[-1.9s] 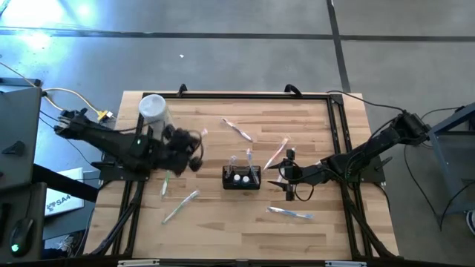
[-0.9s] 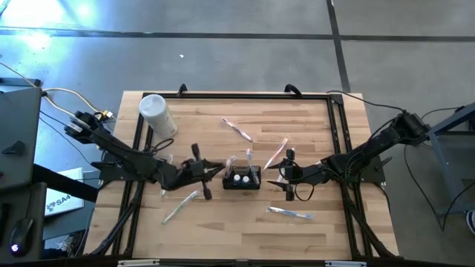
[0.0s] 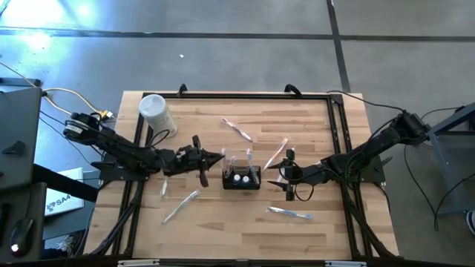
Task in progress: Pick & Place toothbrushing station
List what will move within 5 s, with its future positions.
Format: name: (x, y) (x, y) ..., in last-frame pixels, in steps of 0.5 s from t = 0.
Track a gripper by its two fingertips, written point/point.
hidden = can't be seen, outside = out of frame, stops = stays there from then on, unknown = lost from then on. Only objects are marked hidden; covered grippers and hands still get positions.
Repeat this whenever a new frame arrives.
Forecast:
robot's left gripper: (225, 155)/(225, 155) (228, 159)/(228, 159) (229, 161)/(229, 161) (231, 162)/(231, 162) (233, 163)/(233, 163) (232, 162)/(232, 165) (231, 161)/(232, 171) (231, 163)/(232, 174) (229, 159)/(231, 169) (226, 156)/(228, 166) (226, 165)/(226, 176)
robot's right gripper: (267, 181)/(268, 169) (267, 181)/(268, 169) (267, 181)/(268, 169) (267, 181)/(268, 168) (267, 181)/(268, 169) (267, 181)/(268, 168) (267, 181)/(268, 169) (267, 181)/(268, 169) (270, 182)/(270, 170) (284, 203)/(280, 190) (285, 209)/(283, 200)

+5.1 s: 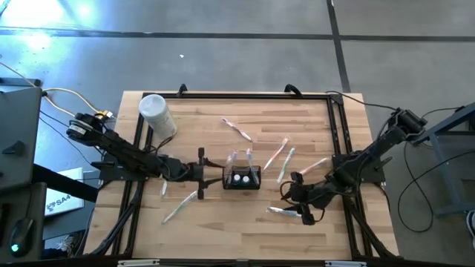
blue wrapped toothbrush: (289, 213) (289, 213) (290, 212) (291, 210) (293, 207) (287, 200) (271, 202) (263, 195) (254, 196) (252, 184) (252, 186)
robot's left gripper: (225, 169)/(225, 179) (223, 180)/(221, 191) (223, 179)/(222, 190) (223, 180)/(222, 191) (223, 182)/(222, 192) (229, 188)/(228, 198) (244, 198)/(243, 209) (245, 196)/(244, 210) (246, 190)/(246, 203) stops
robot's right gripper: (283, 209)/(282, 201) (285, 214)/(282, 202) (299, 215)/(298, 205) (297, 217)/(295, 208) (296, 209)/(296, 209) (292, 195)/(292, 195) (275, 195)/(275, 195) (266, 190)/(266, 190) (259, 191)/(259, 191) (253, 184)/(253, 184) (252, 185)/(252, 185)

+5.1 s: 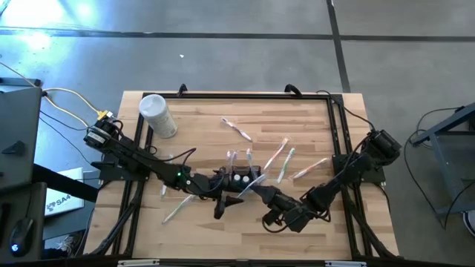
blue wrapped toothbrush: (252, 186) (252, 187) (250, 189) (247, 194) (248, 193) (248, 195) (250, 197) (256, 187) (263, 173) (260, 171) (259, 170)
robot's right gripper: (252, 186)/(252, 186) (254, 194)/(254, 191) (265, 195)/(268, 188) (259, 207)/(260, 194) (250, 204)/(249, 191) (249, 200)/(249, 192) (249, 195)/(249, 194) (259, 187)/(259, 186) (265, 172)/(265, 172) (262, 168)/(262, 168) (263, 165)/(263, 165)

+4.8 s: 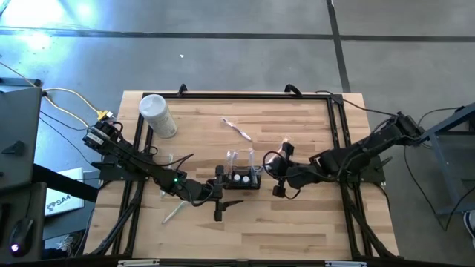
robot's left gripper: (244, 187)/(243, 202) (244, 187)/(243, 202) (243, 187)/(243, 202) (243, 187)/(243, 202) (241, 187)/(241, 202) (223, 191)/(226, 202) (198, 205)/(203, 214) (183, 197)/(191, 205) (180, 196)/(188, 204) (182, 202)/(183, 203) (199, 196)/(199, 196)
robot's right gripper: (263, 167)/(263, 166) (258, 168)/(258, 167) (254, 169)/(255, 165) (252, 169)/(254, 159) (259, 171)/(261, 159) (278, 197)/(277, 184) (278, 204)/(276, 192) (276, 200)/(275, 188) (278, 201)/(277, 189) (279, 203)/(277, 191) (281, 207)/(278, 195)

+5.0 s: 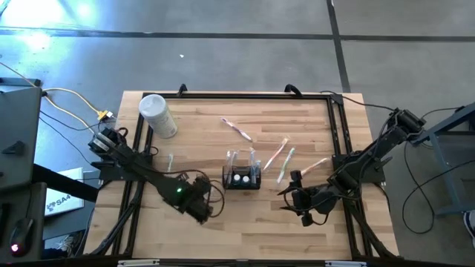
green wrapped toothbrush: hidden (203, 180) (229, 168) (229, 165) (207, 155) (211, 165) (220, 169) (227, 170) (228, 169) stops
robot's left gripper: (199, 196)/(199, 196) (211, 172)/(211, 172) (232, 161)/(232, 161) (240, 162)/(240, 162) (208, 143)/(208, 143) (214, 162)/(214, 162) (227, 164)/(227, 165) (231, 161)/(231, 162) (232, 163)/(232, 163) (235, 168)/(235, 168) (234, 167)/(235, 169)

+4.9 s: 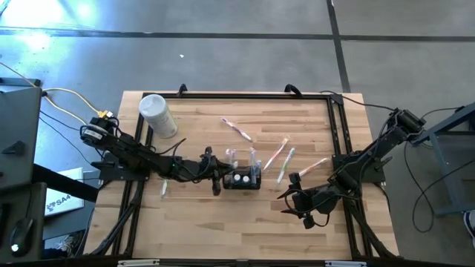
robot's left gripper: (234, 167)/(235, 169) (234, 167)/(234, 169) (233, 166)/(235, 173) (233, 163)/(235, 172) (230, 162)/(232, 173) (191, 168)/(199, 175) (165, 174)/(175, 177) (163, 179)/(173, 180) (163, 179)/(173, 180) (172, 178)/(173, 179) (186, 169)/(187, 169)
robot's right gripper: (281, 211)/(278, 199) (281, 211)/(278, 199) (281, 211)/(278, 199) (281, 211)/(278, 199) (286, 215)/(283, 203) (290, 214)/(287, 203) stops

